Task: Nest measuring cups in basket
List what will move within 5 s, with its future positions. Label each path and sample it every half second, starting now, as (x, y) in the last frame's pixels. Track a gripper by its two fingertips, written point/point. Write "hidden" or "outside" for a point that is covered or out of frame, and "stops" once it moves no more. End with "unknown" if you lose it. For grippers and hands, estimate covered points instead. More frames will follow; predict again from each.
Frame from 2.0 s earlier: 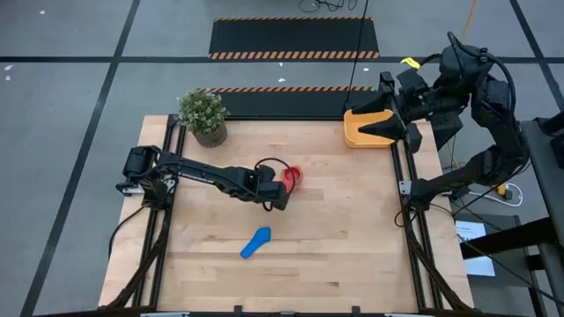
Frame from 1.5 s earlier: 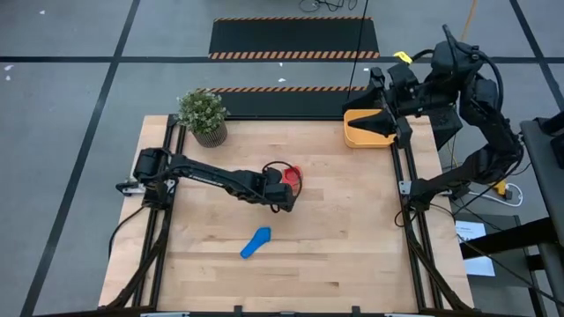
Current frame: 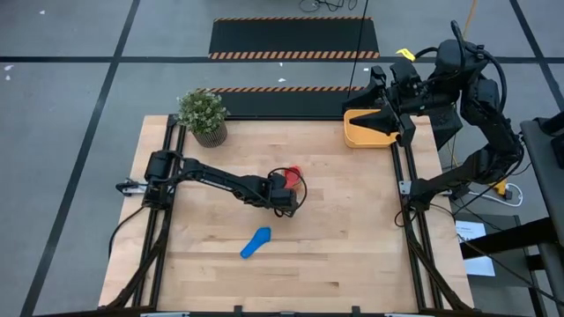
blue measuring cup: (256, 241) (256, 241) (256, 241) (256, 241) (256, 241) (256, 241) (256, 241) (256, 241) (259, 239) (260, 237) (264, 232)
robot's left gripper: (276, 194)/(285, 199) (277, 195)/(283, 199) (274, 194)/(286, 201) (257, 206)/(273, 219) (250, 240)/(256, 260) (250, 246)/(245, 267) (254, 243)/(246, 261) (253, 240)/(246, 257) (254, 235)/(246, 251) (253, 232)/(245, 248) (250, 240)/(248, 244)
robot's right gripper: (350, 120)/(343, 105) (357, 121)/(349, 106) (363, 121)/(355, 106) (371, 127)/(363, 112) (380, 132)/(372, 117) (380, 131)/(372, 118) (379, 129)/(372, 119) (378, 124)/(370, 115) (381, 131)/(370, 121) (385, 147)/(373, 136) (387, 155)/(374, 143)

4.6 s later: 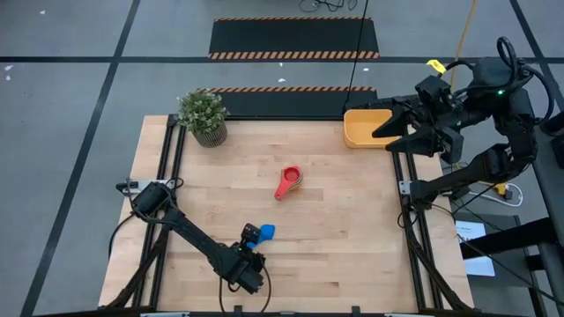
blue measuring cup: (260, 237) (265, 231) (274, 232) (283, 234) (292, 236) (305, 231) (321, 214) (338, 210) (344, 221) (347, 229) (348, 230)
robot's left gripper: (254, 234)/(246, 248) (251, 239)/(249, 241) (259, 240)/(259, 240) (263, 243)/(263, 243) (272, 245)/(272, 245) (294, 247)/(294, 247) (307, 234)/(307, 234) (328, 230)/(328, 230) (331, 243)/(331, 243) (330, 249)/(330, 249) (330, 252)/(330, 253)
robot's right gripper: (385, 148)/(372, 136) (389, 157)/(375, 145) (382, 163)/(368, 150) (375, 168)/(363, 156) (373, 176)/(363, 164) (367, 199)/(359, 187) (375, 206)/(366, 193) (378, 210)/(370, 197) (364, 210)/(356, 202) (370, 213)/(361, 206) (370, 213)/(362, 204)

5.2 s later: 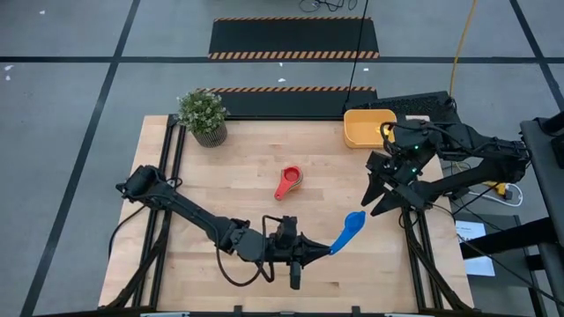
blue measuring cup: (349, 231) (350, 229) (349, 229) (347, 227) (345, 226) (331, 226) (302, 209) (290, 188) (286, 184) stops
robot's left gripper: (331, 251)/(331, 251) (332, 248)/(332, 248) (332, 247)/(332, 247) (330, 227)/(333, 234) (301, 207)/(308, 219) (277, 212)/(287, 221) (253, 227)/(263, 236) (249, 236)/(260, 243) stops
robot's right gripper: (371, 215)/(363, 206) (366, 216)/(360, 209) (363, 213)/(363, 213) (361, 210)/(361, 210) (363, 211)/(363, 211) (350, 210)/(350, 210) (318, 190)/(318, 190) (301, 167)/(301, 167) (291, 157)/(291, 157) (292, 165)/(292, 165) (293, 170)/(293, 170)

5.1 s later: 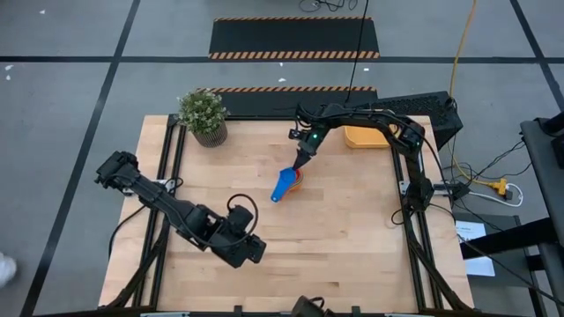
robot's left gripper: (251, 237)/(262, 244) (251, 236)/(262, 243) (251, 236)/(262, 243) (251, 236)/(262, 243) (252, 236)/(262, 243) (252, 236)/(263, 243) (255, 232)/(266, 239) (255, 225)/(266, 231) (262, 190)/(277, 202) (274, 184)/(289, 201) (270, 184)/(286, 199)
robot's right gripper: (293, 169)/(293, 169) (298, 161)/(298, 161) (298, 162)/(298, 162) (299, 168)/(299, 168) (298, 171)/(298, 171) (294, 168)/(294, 168) (294, 167)/(294, 167) (296, 164)/(298, 164) (311, 156)/(312, 153) (326, 139)/(328, 134) (329, 139)/(331, 133)

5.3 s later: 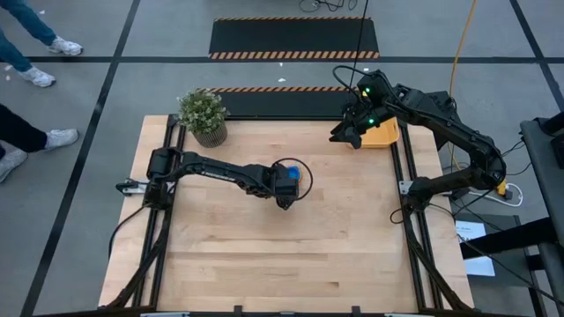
robot's left gripper: (267, 179)/(284, 193) (270, 183)/(281, 194) (273, 186)/(278, 193) (266, 183)/(277, 195) (258, 196)/(273, 204) (258, 198)/(271, 200) (265, 195)/(270, 190) (261, 204)/(270, 196) (267, 204)/(276, 196) (269, 197)/(276, 188) (268, 194)/(275, 184)
robot's right gripper: (329, 140)/(331, 134) (329, 140)/(331, 134) (329, 139)/(331, 133) (330, 140)/(332, 134) (332, 149)/(335, 145) (318, 161)/(322, 159) (315, 163)/(321, 162) (312, 167)/(319, 165) (308, 166)/(315, 164) (313, 170)/(319, 167) (313, 171)/(318, 167)

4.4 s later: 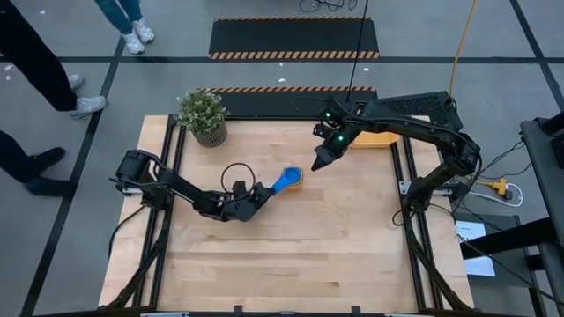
blue measuring cup: (286, 180) (286, 180) (288, 180) (290, 178) (290, 177) (290, 176) (291, 175) (291, 174) (292, 174) (298, 167) (304, 156)
red measuring cup: (287, 181) (287, 181) (289, 180) (291, 179) (291, 178) (291, 177) (291, 176) (292, 176) (292, 175) (298, 169) (304, 158)
gray measuring cup: (288, 182) (288, 182) (289, 181) (291, 180) (291, 179) (291, 177) (291, 177) (292, 176) (292, 176) (298, 170) (303, 159)
orange measuring cup: (288, 183) (288, 183) (290, 182) (292, 180) (292, 180) (292, 178) (292, 178) (293, 177) (293, 177) (298, 171) (303, 160)
robot's left gripper: (269, 198)/(276, 190) (269, 194)/(275, 185) (280, 195)/(286, 185) (282, 194)/(287, 184) (281, 191)/(285, 184) (281, 188)/(283, 184) (281, 186)/(283, 183) (285, 183)/(286, 182) (287, 182)/(289, 181) (293, 178)/(294, 177) (297, 165)/(298, 164)
robot's right gripper: (312, 169)/(318, 166) (313, 171)/(318, 167) (313, 170)/(318, 167) (313, 171)/(318, 168) (313, 172)/(318, 169) (313, 172)/(318, 169) (315, 173)/(319, 169) (315, 173)/(319, 169) (321, 166)/(324, 162) (329, 159)/(333, 154) (332, 156)/(338, 153)

